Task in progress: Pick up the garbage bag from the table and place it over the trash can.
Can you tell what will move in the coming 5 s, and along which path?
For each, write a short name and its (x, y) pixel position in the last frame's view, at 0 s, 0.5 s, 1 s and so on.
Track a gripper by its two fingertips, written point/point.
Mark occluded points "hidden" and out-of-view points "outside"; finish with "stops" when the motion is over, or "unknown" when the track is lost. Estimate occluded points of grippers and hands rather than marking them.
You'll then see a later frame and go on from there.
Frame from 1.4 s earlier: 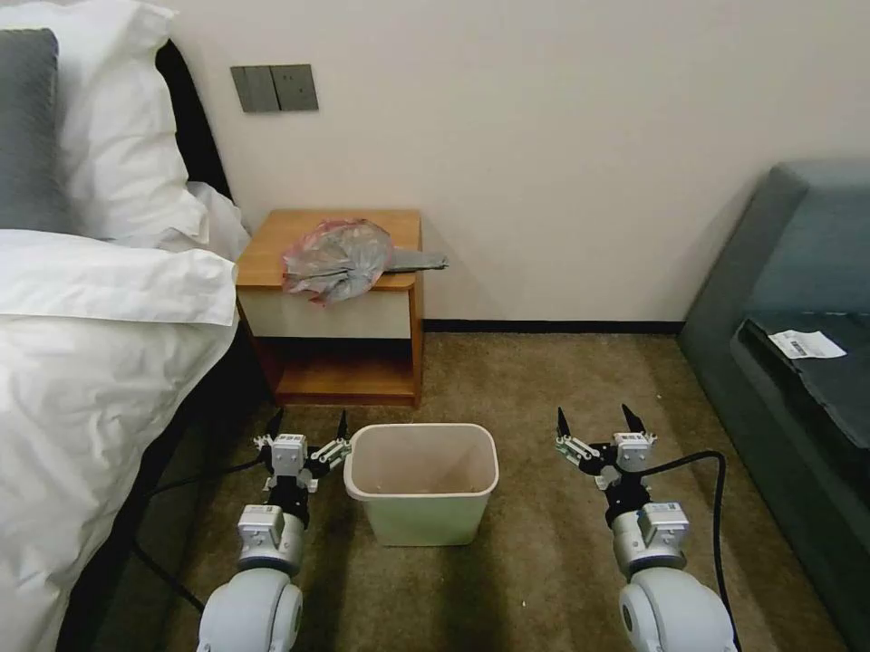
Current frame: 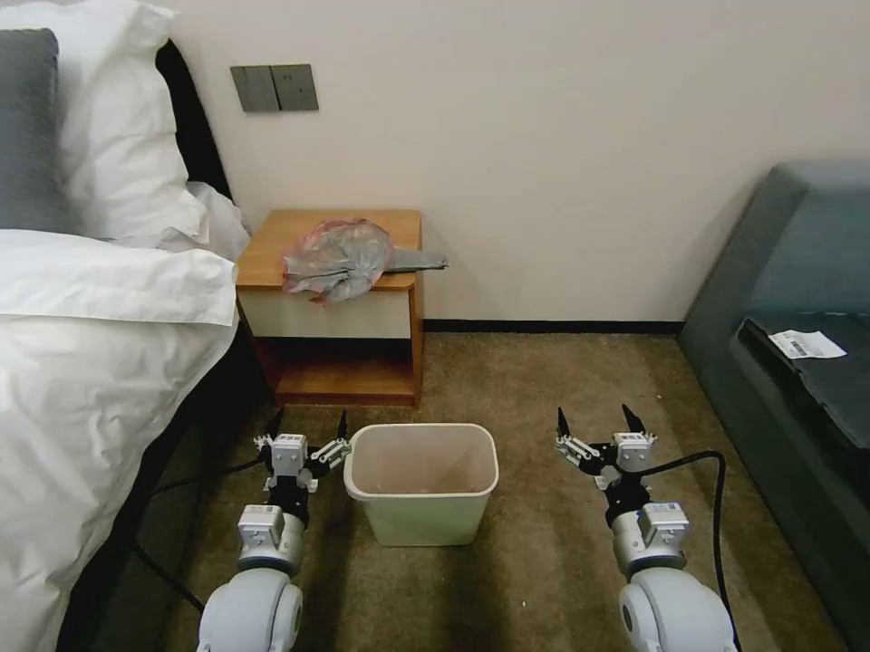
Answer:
robot's left gripper: (283, 410)/(344, 412) (214, 410)/(282, 407) (161, 413)/(238, 405) (205, 390)/(275, 393) (204, 389)/(274, 392) (204, 393)/(272, 393) (207, 396)/(274, 394) stops
robot's right gripper: (625, 409)/(562, 411) (635, 406)/(570, 408) (660, 401)/(587, 409) (632, 363)/(560, 375) (588, 321)/(521, 337) (527, 290)/(470, 317) (517, 258)/(469, 289) (479, 229)/(445, 267) (451, 230)/(421, 270) (454, 234)/(427, 274) (444, 232)/(421, 273)

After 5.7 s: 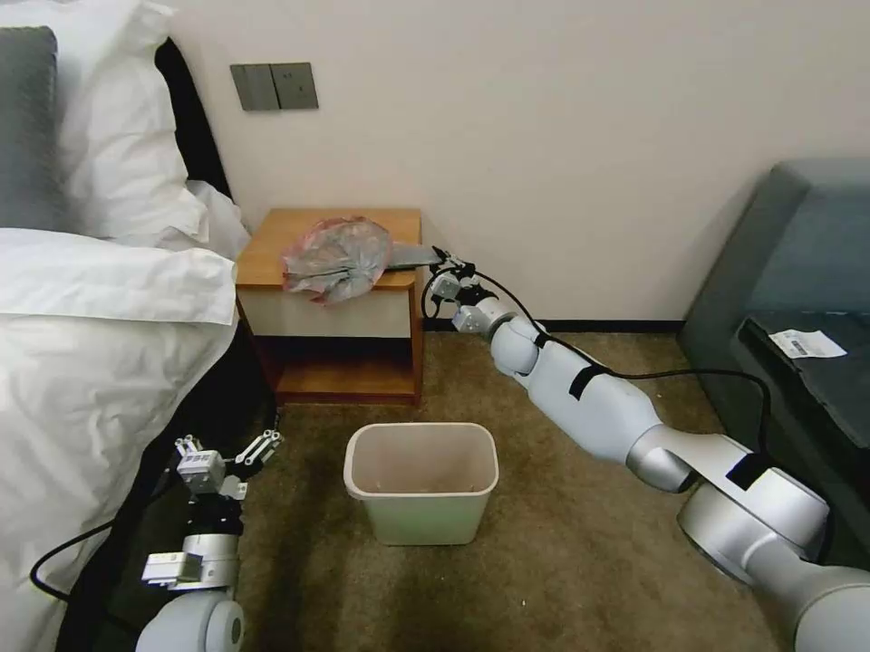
gray garbage bag with red rim: (349, 258) (353, 258) (344, 307) (357, 388) (344, 446) (340, 467) (338, 471) (351, 471) (376, 466) (387, 463) (387, 462)
robot's left gripper: (205, 400)/(272, 395) (206, 402)/(272, 397) (178, 403)/(244, 393) (185, 426)/(250, 415) (187, 426)/(253, 416) (192, 417)/(260, 412) (206, 418)/(272, 416) (244, 426)/(300, 425) (280, 426)/(332, 429) (313, 363)/(365, 363) (389, 414)/(423, 425)
robot's right gripper: (435, 247)/(429, 257) (436, 254)/(436, 254) (435, 295)/(435, 296) (431, 361)/(430, 361) (429, 416)/(429, 416) (442, 442)/(442, 443) (462, 445)/(437, 463) (509, 439)/(462, 474) (494, 439)/(443, 466) (478, 426)/(426, 450) (484, 418)/(430, 438)

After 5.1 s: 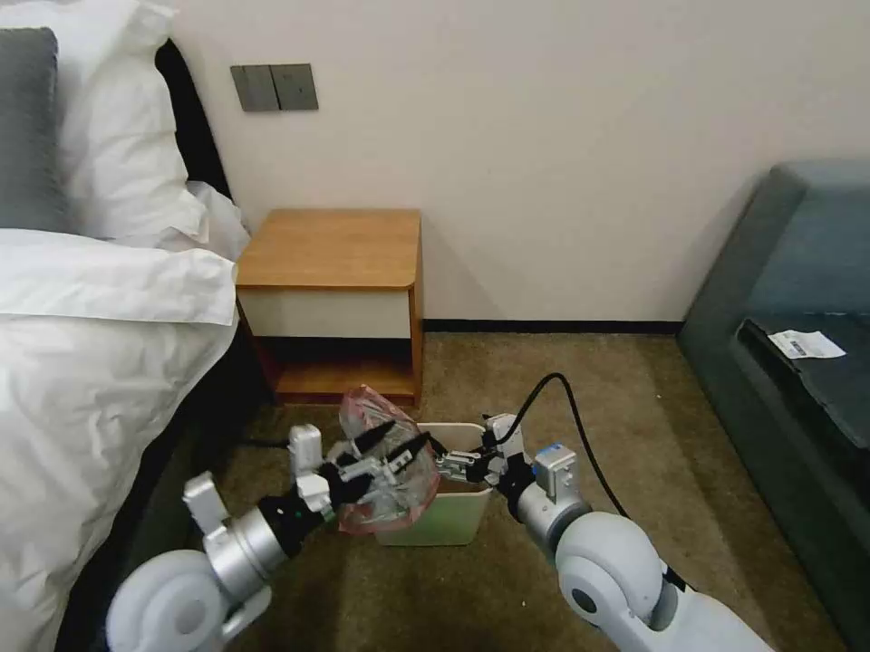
gray garbage bag with red rim: (387, 462) (382, 460) (377, 459) (372, 458) (376, 458) (377, 458) (374, 459) (375, 457) (380, 454) (373, 456) (359, 448)
pale green trash can: (421, 482) (421, 482) (421, 482) (421, 482) (421, 482) (421, 482) (419, 483) (418, 485) (421, 487) (412, 481) (401, 459)
robot's left gripper: (400, 433)/(432, 443) (376, 446)/(414, 453) (340, 457)/(382, 454) (337, 456)/(381, 453) (336, 451)/(379, 448) (344, 461)/(386, 456) (330, 463)/(372, 456) (335, 463)/(371, 455) (356, 463)/(373, 460) (353, 470)/(358, 469) (335, 444)/(341, 444)
robot's right gripper: (488, 418)/(434, 437) (490, 416)/(436, 434) (484, 414)/(430, 435) (495, 404)/(438, 423) (516, 396)/(457, 411) (518, 395)/(458, 409) (523, 396)/(464, 409) (529, 392)/(468, 405) (540, 384)/(477, 397) (533, 380)/(471, 393) (500, 393)/(441, 410)

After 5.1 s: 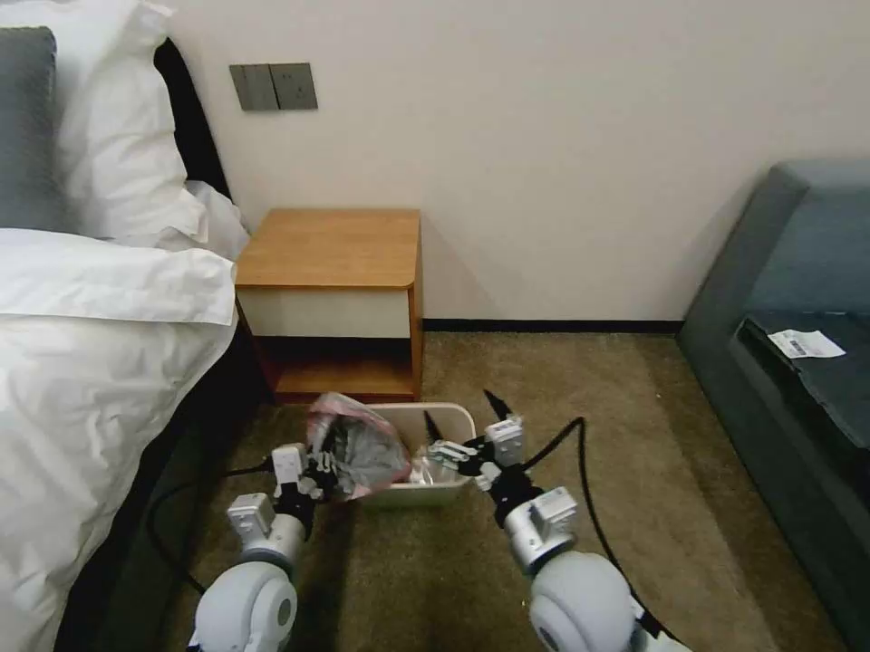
gray garbage bag with red rim: (356, 447) (351, 444) (345, 441) (340, 439) (338, 438) (345, 433) (349, 423) (341, 407) (333, 390) (330, 373) (336, 376)
pale green trash can: (398, 455) (396, 451) (393, 446) (391, 442) (388, 443) (388, 451) (382, 444) (364, 421) (348, 400) stops
robot's left gripper: (328, 435)/(334, 434) (299, 408)/(306, 407) (313, 413)/(319, 412) (313, 416)/(320, 416) (311, 417)/(318, 417) (310, 422)/(317, 422) (302, 408)/(310, 408) (272, 382)/(279, 381) (257, 378)/(264, 376) (256, 380)/(263, 378) (265, 379)/(271, 377)
robot's right gripper: (488, 393)/(429, 413) (404, 379)/(349, 419) (378, 385)/(336, 417) (361, 394)/(347, 404) (358, 390)/(357, 390) (384, 352)/(384, 352) (428, 347)/(428, 347) (455, 357)/(455, 357) (461, 360)/(446, 369) (487, 341)/(446, 360) (432, 366)/(383, 360)

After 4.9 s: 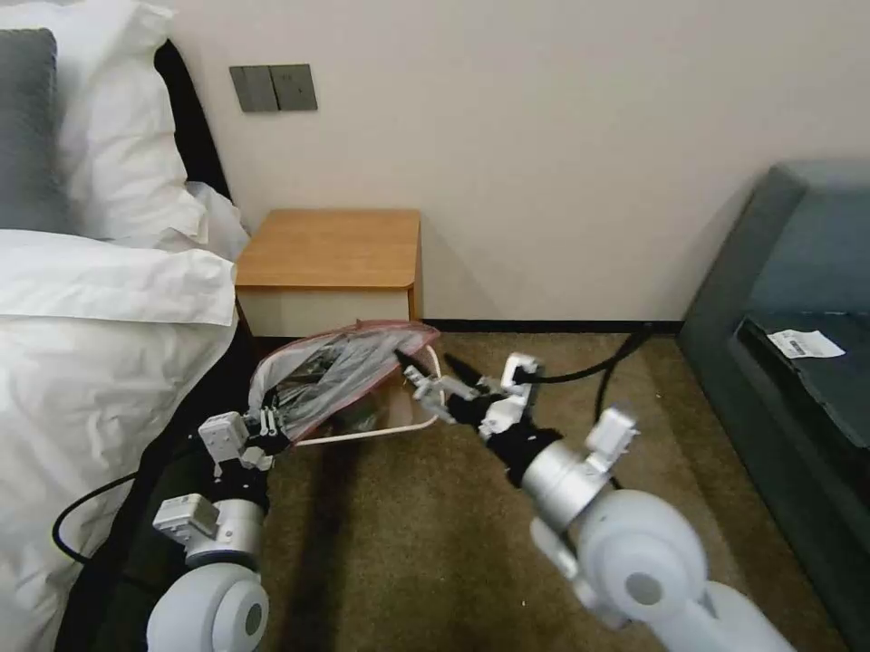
robot's left gripper: (264, 382)/(271, 380) (270, 373)/(277, 371) (272, 380)/(278, 378) (270, 380)/(276, 378) (261, 382)/(268, 380) (254, 380)/(261, 378) (247, 374)/(254, 372) (249, 374)/(256, 371) (258, 373)/(266, 371) stops
robot's right gripper: (450, 358)/(402, 353) (398, 379)/(355, 375) (401, 357)/(382, 354) (398, 349)/(397, 349) (418, 349)/(418, 349) (434, 351)/(434, 351) (453, 370)/(453, 370) (464, 357)/(464, 357) (474, 325)/(447, 339) (473, 315)/(426, 340) (461, 325)/(409, 355)

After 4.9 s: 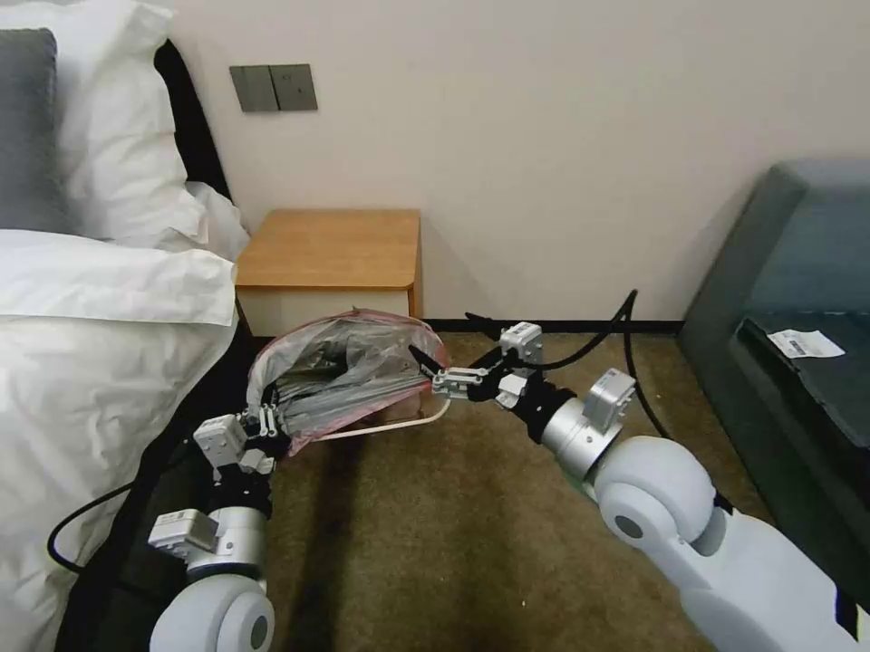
gray garbage bag with red rim: (341, 374) (345, 375) (345, 376) (352, 382) (355, 382) (348, 371) (337, 368) (348, 371) (347, 371) (330, 350) (309, 324)
pale green trash can: (351, 383) (355, 386) (355, 386) (360, 395) (360, 384) (353, 369) (340, 371) (344, 368) (346, 368) (330, 350) (308, 327)
robot's left gripper: (263, 376)/(270, 374) (265, 377)/(272, 375) (266, 377)/(273, 375) (271, 381)/(278, 380) (262, 360)/(268, 357) (247, 341)/(253, 336) (235, 352)/(239, 347) (234, 348)/(238, 342) (237, 343)/(240, 336) (234, 340)/(236, 332) (226, 347)/(228, 340)
robot's right gripper: (469, 317)/(413, 348) (447, 323)/(416, 339) (432, 333)/(429, 335) (448, 316)/(448, 317) (468, 327)/(468, 327) (453, 350)/(453, 350) (450, 339)/(450, 339) (472, 341)/(472, 341) (468, 364)/(467, 365) (469, 384)/(469, 384) (468, 375)/(466, 376)

